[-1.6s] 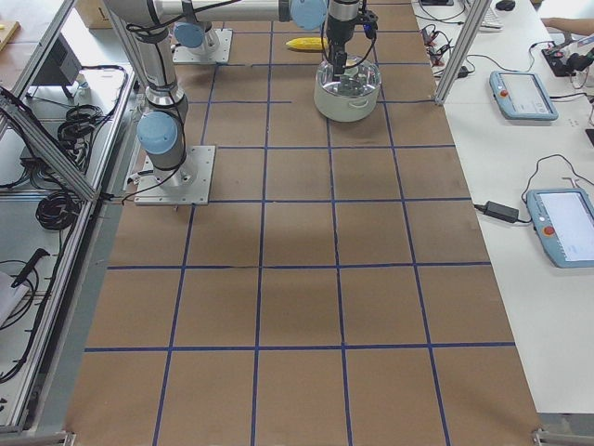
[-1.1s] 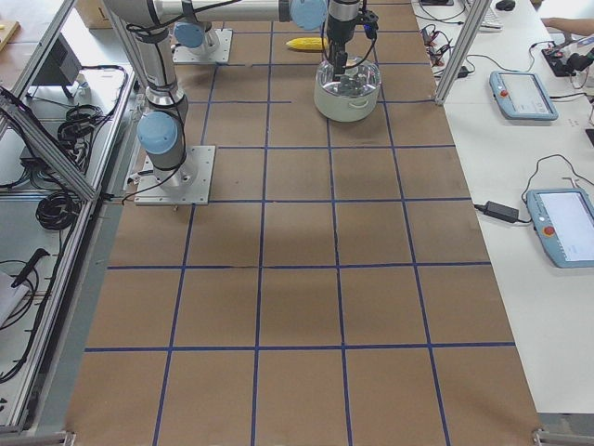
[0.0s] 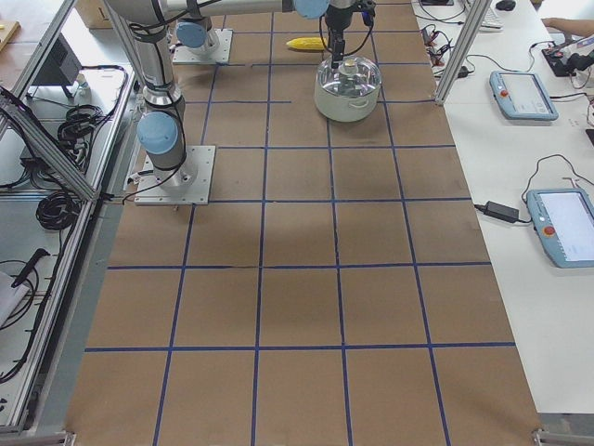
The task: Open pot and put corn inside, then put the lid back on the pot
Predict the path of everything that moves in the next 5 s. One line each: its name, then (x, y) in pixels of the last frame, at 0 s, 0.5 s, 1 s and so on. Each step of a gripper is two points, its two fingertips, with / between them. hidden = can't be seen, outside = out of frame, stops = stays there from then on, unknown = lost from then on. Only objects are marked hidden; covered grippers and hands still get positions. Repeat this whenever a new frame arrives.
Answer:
glass pot lid: (348, 75) (348, 75) (348, 75) (348, 75) (348, 75) (348, 75) (348, 75) (349, 73) (352, 70) (359, 80) (367, 98)
right gripper: (336, 68)/(335, 57) (339, 63)/(338, 52) (343, 62)/(342, 51) (351, 68)/(350, 57) (358, 73)/(356, 62) (355, 72)/(354, 63) (353, 70)/(352, 64) (353, 67)/(352, 62) (354, 63)/(353, 58) (361, 74)/(360, 68) (370, 93)/(369, 86)

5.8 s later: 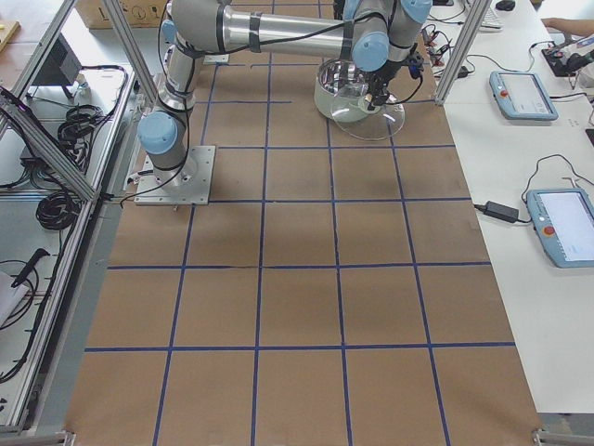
glass pot lid: (368, 111) (368, 111) (368, 110) (368, 110) (368, 109) (366, 101) (358, 81) (353, 70) (351, 72) stops
yellow corn cob: hidden hidden hidden (345, 66) (346, 78) (347, 85) stops
right gripper: (372, 107)/(371, 99) (372, 106)/(372, 99) (373, 106)/(372, 98) (373, 105)/(372, 98) (373, 104)/(372, 96) (370, 96)/(369, 89) (361, 76)/(360, 69) (355, 64)/(354, 59) (354, 67)/(353, 61) stops

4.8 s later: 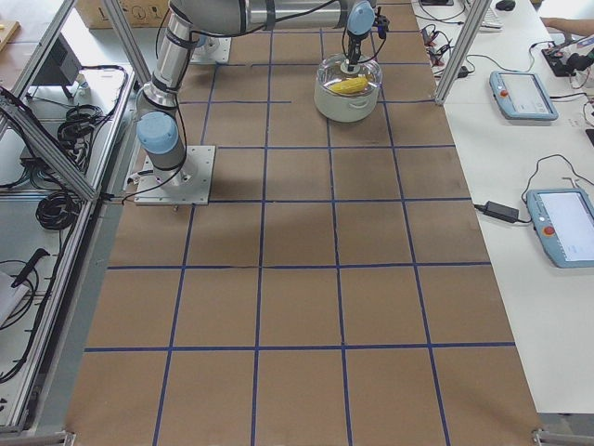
right gripper: (352, 71)/(351, 65) (352, 71)/(351, 65) (351, 71)/(350, 65) (350, 71)/(349, 65) (350, 71)/(349, 65) (351, 71)/(350, 65) (352, 71)/(351, 65) (355, 71)/(354, 64) (361, 71)/(359, 62) (366, 72)/(364, 61) (355, 73)/(352, 62)

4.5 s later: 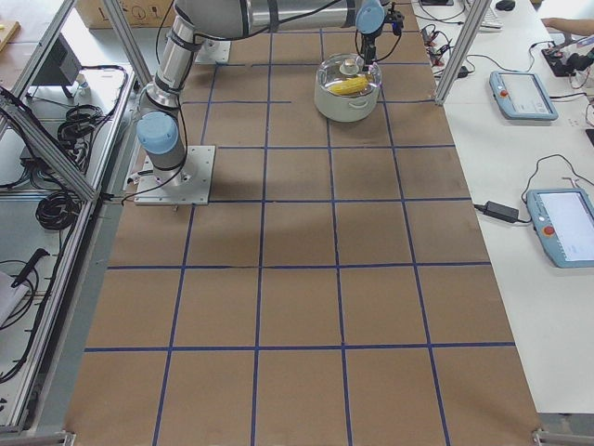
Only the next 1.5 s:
right gripper: (367, 72)/(365, 60) (354, 73)/(352, 62) (341, 74)/(338, 63) (331, 75)/(329, 64)

